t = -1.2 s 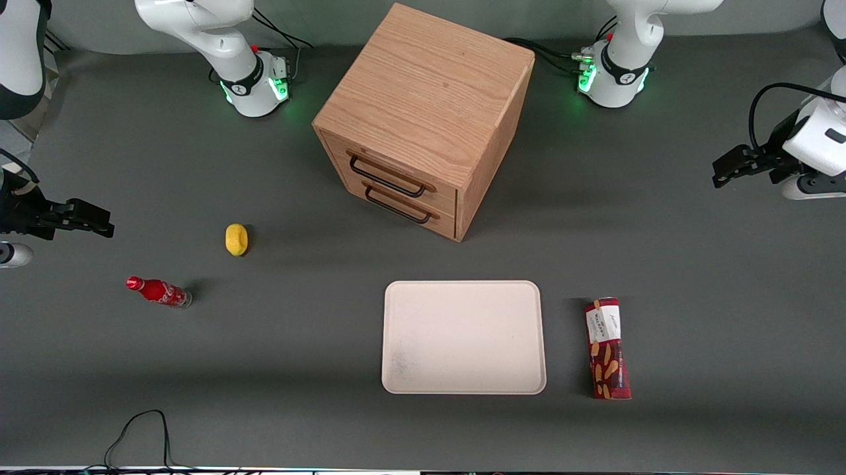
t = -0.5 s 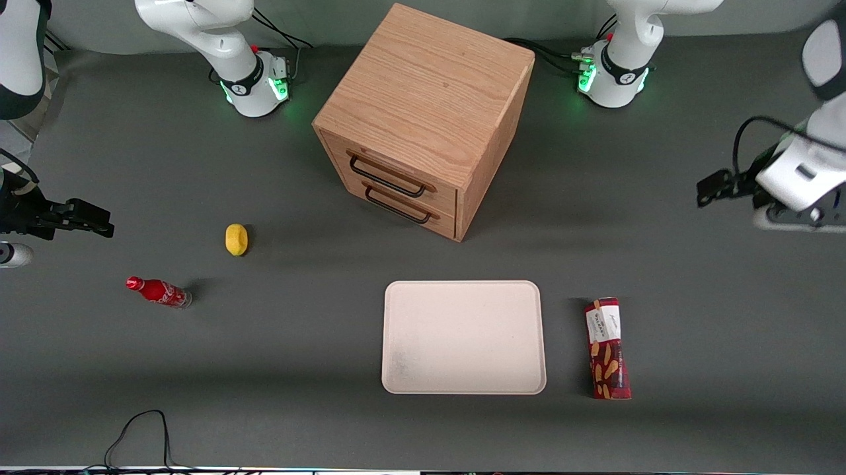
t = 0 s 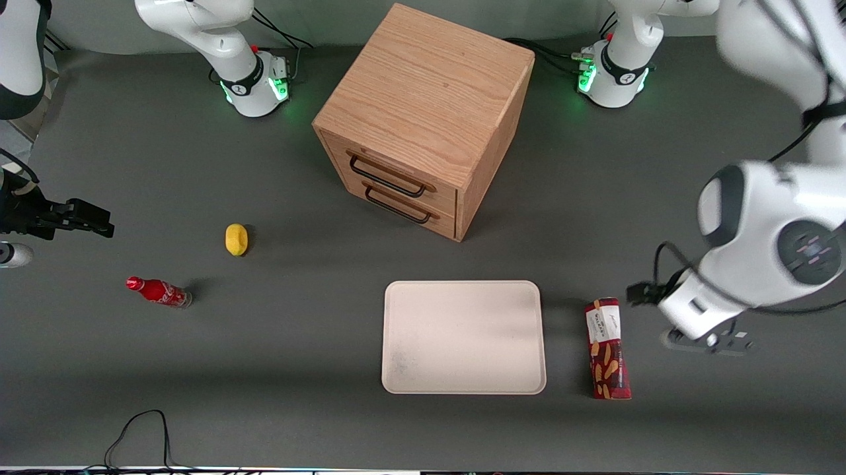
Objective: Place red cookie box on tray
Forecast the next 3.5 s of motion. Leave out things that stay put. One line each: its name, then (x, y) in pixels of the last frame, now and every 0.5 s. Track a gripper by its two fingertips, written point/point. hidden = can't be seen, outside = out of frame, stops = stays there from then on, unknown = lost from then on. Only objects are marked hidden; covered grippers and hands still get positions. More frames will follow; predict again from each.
red cookie box: (608, 348) (613, 346) (619, 343) (622, 340) (566, 340) (523, 340) stops
right gripper: (628, 288)/(629, 302) (622, 303)/(623, 316) (616, 318)/(618, 331) (608, 332)/(609, 344) (548, 330)/(549, 341) (501, 329)/(502, 340) (515, 330)/(516, 344) (614, 281)/(617, 297)

